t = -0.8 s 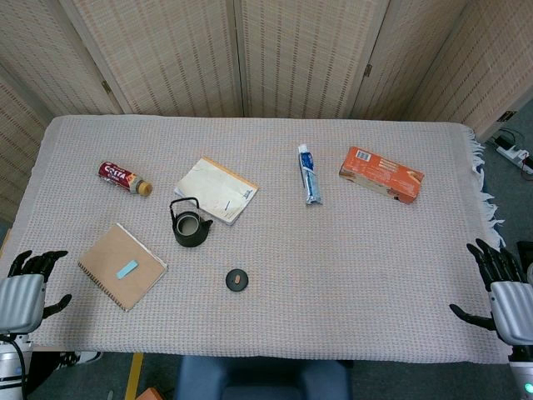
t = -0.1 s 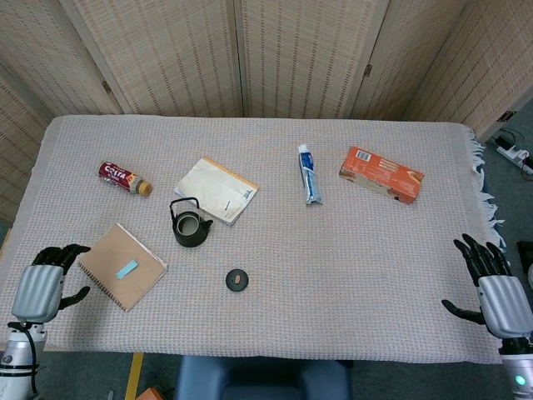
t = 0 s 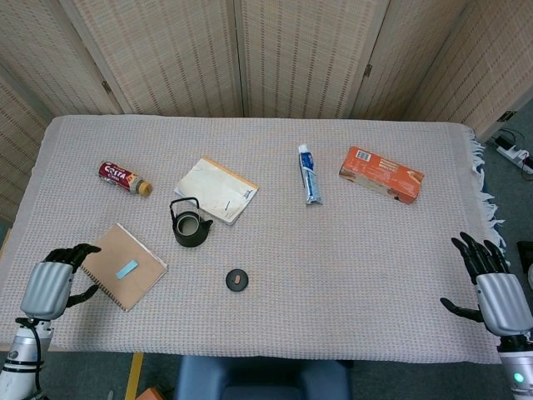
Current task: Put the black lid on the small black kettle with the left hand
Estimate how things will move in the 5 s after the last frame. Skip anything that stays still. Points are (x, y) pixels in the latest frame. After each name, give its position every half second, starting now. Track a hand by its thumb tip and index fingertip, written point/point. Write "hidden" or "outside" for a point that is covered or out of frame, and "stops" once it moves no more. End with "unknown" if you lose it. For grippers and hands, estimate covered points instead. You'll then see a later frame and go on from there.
round black lid: (237, 280) (237, 280) (237, 280) (237, 280) (237, 280) (237, 280) (235, 282) (227, 279) (211, 255) (190, 229) (189, 226)
left robot hand: (97, 286)/(101, 249) (159, 288)/(175, 263) (187, 291)/(212, 264) (212, 291)/(238, 266) (228, 286)/(247, 272) (231, 286)/(249, 274) (231, 285)/(248, 276) (225, 281)/(242, 272) (208, 258)/(223, 244) (188, 235)/(201, 225) (184, 236)/(199, 221)
right robot hand: (441, 299)/(451, 238) (439, 298)/(449, 238) (440, 300)/(449, 239) (442, 302)/(452, 240) (445, 303)/(456, 242) (447, 305)/(459, 244) (448, 306)/(461, 244) (447, 305)/(460, 244) (447, 305)/(459, 244) (449, 306)/(461, 245) (450, 306)/(464, 246)

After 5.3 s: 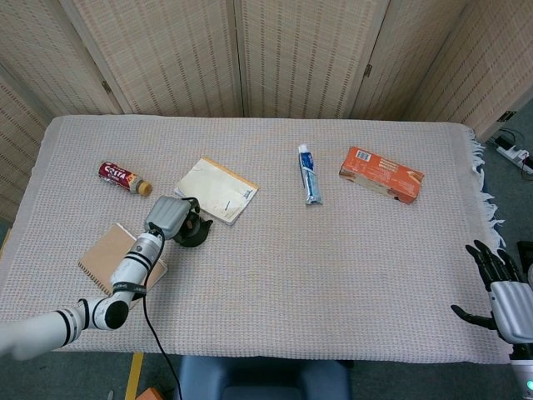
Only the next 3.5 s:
left robot hand: (182, 237)/(197, 218) (177, 239)/(197, 213) (176, 245)/(196, 212) (181, 256)/(190, 227) (180, 260)/(188, 231) (176, 263)/(184, 232) (169, 256)/(177, 219) (111, 259)/(113, 215)

